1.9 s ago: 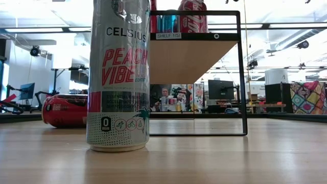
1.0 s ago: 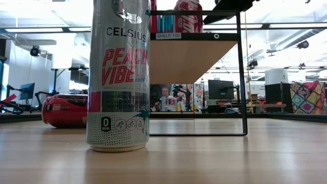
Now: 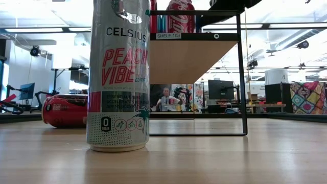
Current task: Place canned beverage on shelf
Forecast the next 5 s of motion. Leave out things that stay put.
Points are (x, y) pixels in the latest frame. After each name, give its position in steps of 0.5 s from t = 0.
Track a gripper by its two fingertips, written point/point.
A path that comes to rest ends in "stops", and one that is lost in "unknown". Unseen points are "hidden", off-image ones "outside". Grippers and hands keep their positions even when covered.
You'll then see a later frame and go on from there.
red Coca-Cola can: (180, 18) (174, 18) (168, 18) (165, 18) (162, 18) (162, 18) (162, 18) (162, 18) (162, 18) (161, 19) (158, 21)
robot's left gripper: outside outside outside outside outside (133, 16)/(137, 9) (134, 30)/(134, 30) (137, 33)/(137, 33) (132, 26)/(132, 26) (130, 11)/(130, 11) (129, 7)/(129, 7)
robot's right gripper: (199, 27)/(199, 27) (188, 24)/(188, 24) (185, 23)/(185, 23) (180, 29)/(180, 29) (181, 28)/(181, 28) (194, 18)/(194, 18) (194, 17)/(194, 17) (193, 18)/(193, 18) (190, 17)/(190, 17) (179, 8)/(179, 8) (172, 12)/(172, 12)

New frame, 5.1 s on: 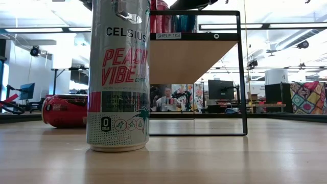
robot's left gripper: (129, 6)/(129, 6) (130, 11)/(130, 11) (123, 1)/(123, 1) (106, 7)/(106, 7) (98, 10)/(98, 10) stops
robot's right gripper: (172, 12)/(172, 12) (175, 9)/(175, 9) outside outside (151, 1)/(151, 1) (153, 1)/(153, 1) (153, 3)/(153, 3) (152, 10)/(152, 10) (149, 9)/(149, 9) (152, 9)/(152, 9) (149, 8)/(149, 8)

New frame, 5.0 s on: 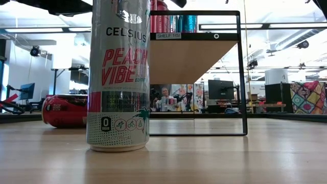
robot's left gripper: (98, 10)/(98, 10) (98, 11)/(98, 11) (98, 11)/(98, 11) (98, 11)/(98, 11) (98, 11)/(98, 11) (98, 11)/(98, 11) (98, 11)/(98, 11) (98, 12)/(98, 12) (98, 12)/(98, 12) (101, 15)/(101, 15) (106, 13)/(106, 13)
robot's right gripper: (149, 8)/(149, 8) (154, 3)/(154, 3) (180, 8)/(180, 8) (177, 15)/(177, 15) (172, 14)/(172, 14) (176, 17)/(176, 17) (177, 26)/(177, 26) (172, 25)/(172, 25) (168, 27)/(168, 27) (173, 25)/(173, 25) (178, 23)/(178, 23)

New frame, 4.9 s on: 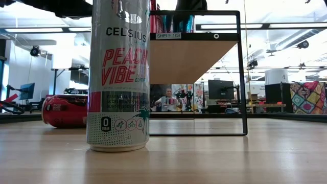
robot's left gripper: (106, 14)/(106, 14) (107, 12)/(107, 12) (107, 12)/(107, 12) (107, 12)/(107, 12) (107, 12)/(107, 12) (107, 12)/(107, 12) (106, 12)/(106, 12) (106, 14)/(106, 14) (106, 15)/(106, 15) (106, 14)/(106, 14) (107, 4)/(107, 4)
robot's right gripper: (179, 24)/(179, 24) (173, 21)/(173, 21) (173, 19)/(173, 19) (192, 25)/(192, 25) (191, 25)/(191, 25) (174, 13)/(174, 13) (168, 17)/(168, 17) (165, 20)/(165, 20) (163, 19)/(163, 19) (170, 16)/(170, 16) outside

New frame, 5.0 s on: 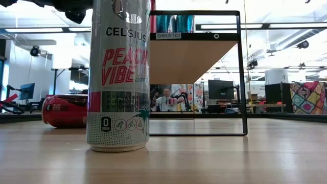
red soda can: (73, 111) (73, 111) (73, 111) (73, 111) (73, 111) (71, 99) (69, 84) (73, 56) hidden hidden hidden
robot's left gripper: (107, 4)/(107, 4) (92, 29)/(92, 29) (73, 67)/(73, 66) (84, 79)/(81, 78) (88, 99)/(84, 106) (85, 111)/(82, 120) (76, 101)/(73, 109) (80, 62)/(80, 61) outside outside outside

